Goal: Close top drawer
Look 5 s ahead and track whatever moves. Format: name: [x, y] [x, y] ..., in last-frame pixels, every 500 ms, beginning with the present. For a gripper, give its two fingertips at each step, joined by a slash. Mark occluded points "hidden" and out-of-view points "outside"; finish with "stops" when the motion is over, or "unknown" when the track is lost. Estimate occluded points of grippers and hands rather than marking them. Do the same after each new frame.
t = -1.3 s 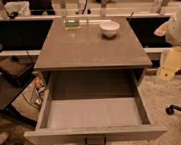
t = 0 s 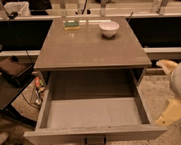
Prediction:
gray drawer with black handle: [94, 105] [94, 105] [94, 105] [94, 105] [94, 105] [93, 100] [93, 95] [93, 86] [92, 82] [92, 76] [92, 73]
robot gripper with yellow fingers: [157, 63]/[154, 124] [147, 102]/[145, 134] [136, 141]/[136, 144] outside outside [125, 132]/[125, 137] [119, 121]/[118, 125] [116, 116]/[116, 120] [111, 106]/[111, 110] [108, 101]/[108, 104] [105, 94]/[105, 97]

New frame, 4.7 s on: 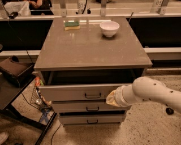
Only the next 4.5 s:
gray drawer with black handle: [92, 74] [92, 72] [92, 71] stops
robot gripper with yellow fingers: [107, 99]/[107, 102] [104, 91]/[103, 94] [103, 89]/[102, 92] [104, 87]/[104, 90] [105, 87]/[105, 90] [119, 85]/[119, 88] [134, 82]/[134, 86] [149, 68]/[149, 71] [158, 60]/[157, 63] outside

